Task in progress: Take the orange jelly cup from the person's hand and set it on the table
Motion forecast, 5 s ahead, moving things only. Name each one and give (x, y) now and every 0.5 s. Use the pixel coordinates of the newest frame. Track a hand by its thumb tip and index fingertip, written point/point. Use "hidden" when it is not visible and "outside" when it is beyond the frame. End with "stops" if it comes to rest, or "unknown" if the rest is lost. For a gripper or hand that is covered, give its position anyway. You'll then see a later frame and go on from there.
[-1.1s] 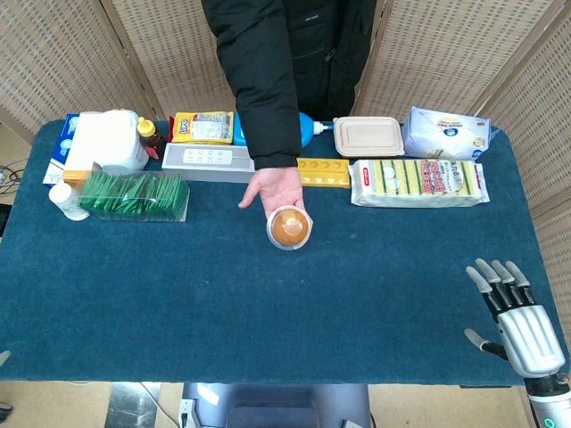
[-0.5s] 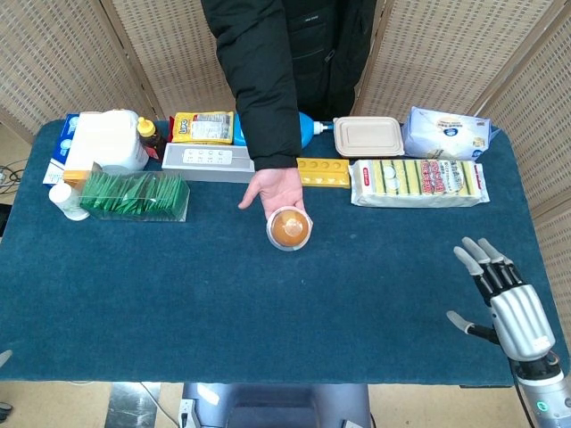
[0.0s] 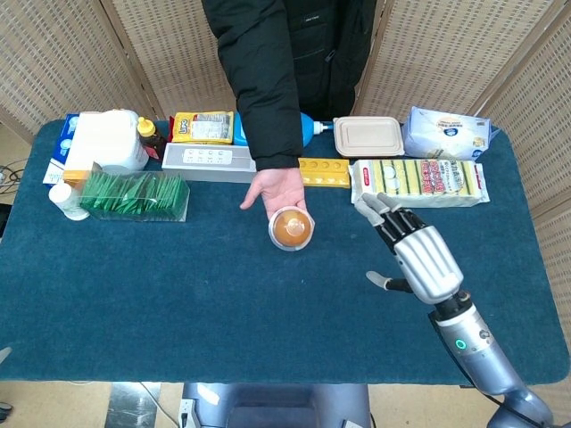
orange jelly cup: (291, 228) (293, 228) (293, 228) (293, 227) (298, 225) (305, 229) (307, 247) (296, 267) (308, 263) stops
human hand: (241, 208)/(277, 238) (242, 207)/(280, 238) (242, 206)/(280, 238) (242, 205)/(281, 237) (246, 205)/(285, 238) (244, 204)/(287, 238) (233, 202)/(275, 237) (212, 198)/(245, 234) (212, 198)/(249, 233) (217, 197)/(256, 233) (219, 198)/(260, 235)
right robot hand: (368, 274)/(356, 204) (327, 265)/(309, 201) (303, 258)/(286, 205) (292, 249)/(280, 210) (292, 241)/(283, 210) (298, 246)/(289, 215) (303, 266)/(290, 237) (294, 284)/(278, 258) (305, 275)/(290, 246) (332, 265)/(307, 225) (398, 254)/(377, 209)

